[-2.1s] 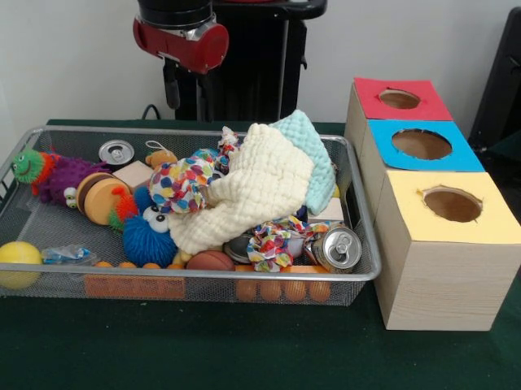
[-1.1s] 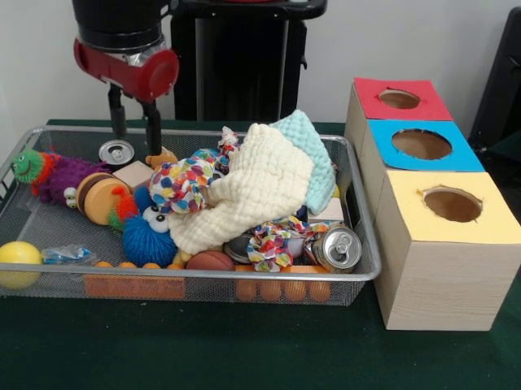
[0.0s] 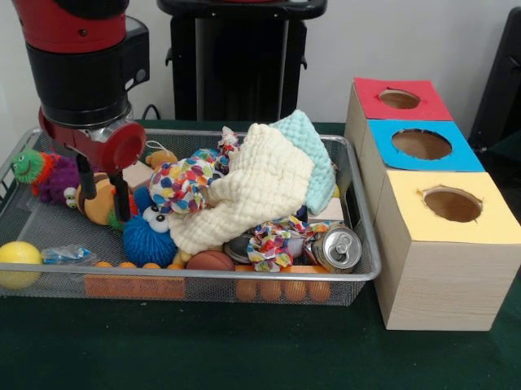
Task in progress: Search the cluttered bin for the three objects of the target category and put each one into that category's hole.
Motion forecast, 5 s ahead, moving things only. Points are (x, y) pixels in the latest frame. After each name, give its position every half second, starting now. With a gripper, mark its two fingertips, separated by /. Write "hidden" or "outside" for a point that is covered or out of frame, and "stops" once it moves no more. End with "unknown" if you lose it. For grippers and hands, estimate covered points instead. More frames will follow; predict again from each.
gripper: (112, 212)/(86, 196) (106, 226)/(80, 209) (93, 241)/(67, 224) (84, 258)/(58, 240) (73, 283)/(48, 266) (72, 281)/(47, 264) (62, 253)/(39, 237) (65, 243)/(42, 228) (75, 263)/(52, 248) (73, 272)/(51, 257) (73, 275)/(51, 261)

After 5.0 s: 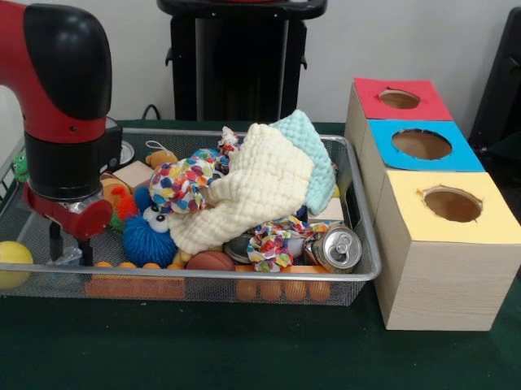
crumpled clear and blue plastic: (70, 265) (67, 266) (72, 261) (94, 234) (122, 206) (128, 202) (156, 188) (191, 176) (235, 159) (289, 136) (351, 114)
gripper: (76, 277)/(54, 263) (65, 274)/(56, 269) (69, 270)/(60, 265) (99, 231)/(90, 225) (121, 209)/(111, 204) (127, 204)/(117, 198) (156, 190)/(146, 185) (192, 177)/(181, 173) (248, 157)/(235, 153) (301, 131)/(288, 127) (365, 111)/(351, 108)

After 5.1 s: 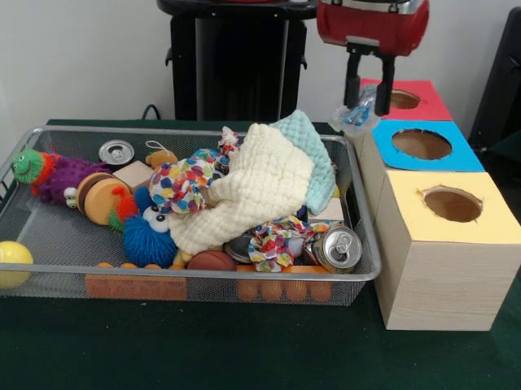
crumpled clear and blue plastic: (357, 112) (375, 117) (376, 124) (391, 119) (405, 116) (412, 117) (421, 120) (413, 134) (409, 147) stops
gripper: (372, 110)/(358, 107) (389, 117)/(376, 114) (382, 127)/(369, 123) (402, 119)/(389, 115) (416, 117)/(402, 113) (427, 117)/(413, 113) (436, 119)/(422, 116) (419, 141)/(406, 138) (419, 151)/(406, 148) stops

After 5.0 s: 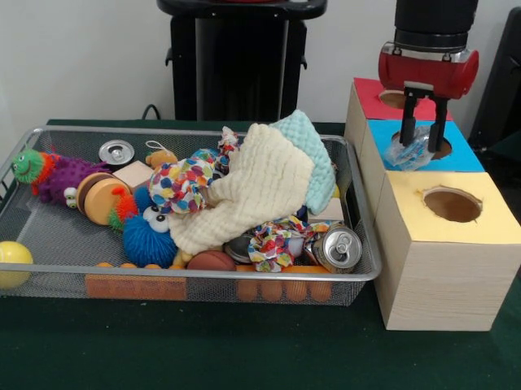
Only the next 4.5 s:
crumpled clear and blue plastic: (410, 149) (429, 147) (437, 145) (437, 145) (429, 142) (418, 139) hidden hidden hidden hidden
gripper: (419, 148)/(407, 145) (439, 145)/(426, 143) (447, 143)/(434, 141) (447, 142)/(434, 140) (440, 138)/(427, 136) (420, 134)/(408, 132) (419, 141)/(391, 135) (426, 130)/(398, 124) (392, 102)/(366, 93) (336, 111)/(311, 100)

